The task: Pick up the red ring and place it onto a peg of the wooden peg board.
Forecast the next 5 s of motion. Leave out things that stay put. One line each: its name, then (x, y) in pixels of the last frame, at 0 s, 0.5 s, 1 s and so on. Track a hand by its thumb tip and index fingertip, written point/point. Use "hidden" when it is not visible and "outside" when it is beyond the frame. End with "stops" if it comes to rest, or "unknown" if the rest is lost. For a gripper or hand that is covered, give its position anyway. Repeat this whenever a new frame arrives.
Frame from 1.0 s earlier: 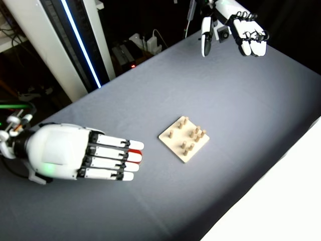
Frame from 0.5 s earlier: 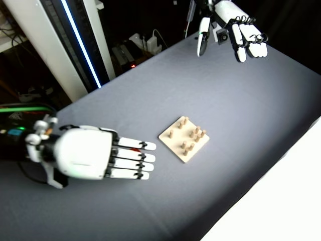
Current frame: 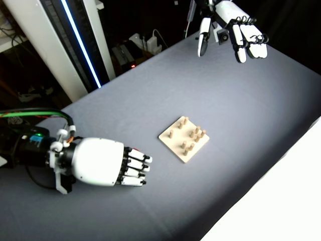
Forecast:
left robot hand: (125, 151)/(147, 159) (126, 152)/(137, 156) (138, 137)/(148, 142) (151, 127)/(161, 131) (163, 120)/(172, 123) (167, 120)/(176, 123) (172, 121)/(181, 123) (175, 124)/(184, 125) (176, 120)/(185, 122) (178, 119)/(188, 120) (179, 124)/(188, 125)
right robot hand: (199, 56)/(243, 62) (199, 57)/(242, 63) (202, 56)/(245, 61) (203, 56)/(247, 58) (204, 56)/(250, 55) (206, 55)/(256, 51) (209, 54)/(262, 47) (209, 53)/(265, 44) stops

